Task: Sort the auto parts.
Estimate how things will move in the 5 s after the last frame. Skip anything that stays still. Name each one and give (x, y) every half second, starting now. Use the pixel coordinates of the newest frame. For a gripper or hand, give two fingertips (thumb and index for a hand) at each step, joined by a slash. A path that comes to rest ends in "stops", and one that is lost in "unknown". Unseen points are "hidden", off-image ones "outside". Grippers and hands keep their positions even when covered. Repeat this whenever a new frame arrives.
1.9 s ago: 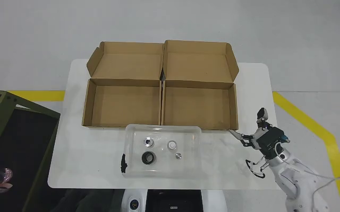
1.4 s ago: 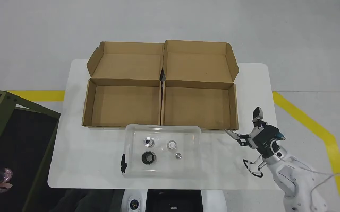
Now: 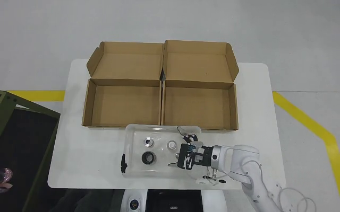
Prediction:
small white plastic bottle: (172, 145) (172, 145) (172, 145) (168, 148) (172, 136) (175, 120) (178, 104) (179, 91) (178, 91) (177, 94) (177, 94)
robot's right gripper: (169, 166)/(177, 128) (166, 169)/(171, 131) (165, 157)/(168, 137) (162, 153)/(164, 142) (165, 141)/(168, 128) (172, 121)/(176, 109) (172, 103)/(177, 92) (172, 92)/(177, 83) (171, 91)/(177, 84) (167, 98)/(179, 83) (168, 108)/(186, 78)

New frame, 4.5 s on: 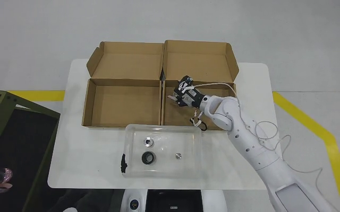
small vial with silver cap: (178, 156) (178, 156) (178, 156) hidden (178, 156) (178, 156) (178, 156) (177, 156) (170, 153) (167, 140) (183, 117)
robot's right gripper: (167, 98)/(179, 83) (168, 108)/(186, 78) (173, 133)/(186, 98) (172, 160)/(177, 122) (173, 171)/(175, 134) (176, 169)/(178, 134) (178, 166)/(179, 140) (175, 157)/(175, 153) (168, 152)/(168, 147) (162, 144)/(162, 138) (181, 119)/(182, 113)

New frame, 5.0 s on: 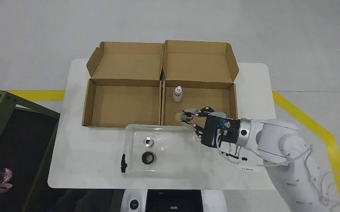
small vial with silver cap: (183, 117) (188, 104) (188, 102) hidden hidden hidden hidden (190, 99) stops
robot's right gripper: (181, 119)/(182, 113) (187, 106)/(189, 101) (184, 103)/(186, 99) (188, 101)/(190, 97) (188, 100)/(190, 96) (183, 107)/(193, 89) (182, 107)/(192, 87) (160, 137)/(165, 115) (151, 149)/(153, 128) (147, 151)/(149, 130) (146, 148)/(147, 130)

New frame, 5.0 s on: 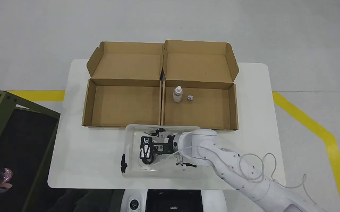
silver metal bushing: hidden hidden (148, 142) (146, 142) (140, 138) (135, 130) (133, 119) (134, 106) hidden hidden hidden
human hand on the right: outside outside outside outside outside outside outside outside outside (21, 210)/(46, 202) (28, 207)/(51, 200)
robot's right gripper: (146, 148)/(147, 130) (146, 149)/(147, 131) (146, 150)/(147, 133) (144, 147)/(145, 138) (137, 147)/(137, 136) (133, 138)/(134, 125) (129, 126)/(131, 114) (130, 113)/(132, 102) (134, 102)/(137, 92) (138, 98)/(141, 89) (141, 99)/(144, 91)

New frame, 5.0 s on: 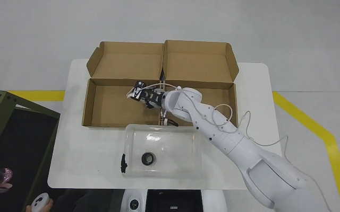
human hand on the right: (28, 207)/(51, 200) (24, 209)/(47, 201) (22, 211)/(45, 202) outside outside outside outside outside outside outside outside
robot's right gripper: (141, 99)/(144, 91) (142, 100)/(146, 89) (134, 101)/(139, 86) (130, 122)/(134, 102) (132, 147)/(135, 122) (137, 167)/(137, 141) (143, 168)/(143, 142) (145, 170)/(145, 143) (143, 170)/(144, 142) (146, 167)/(146, 141) (142, 165)/(142, 145)

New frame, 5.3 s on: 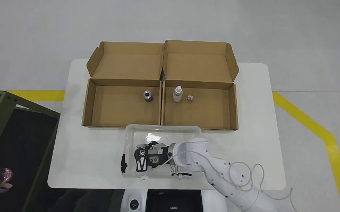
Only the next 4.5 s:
black bearing ring: (141, 155) (140, 149) (138, 139) (137, 127) (140, 113) (142, 106) (144, 108) hidden hidden hidden
robot's right gripper: (139, 162)/(140, 146) (137, 157)/(137, 141) (135, 147)/(137, 129) (133, 136)/(135, 118) (134, 120)/(138, 104) (137, 112)/(141, 98) (140, 113)/(144, 100) (142, 115)/(146, 101) (144, 114)/(147, 101) (143, 114)/(148, 98)

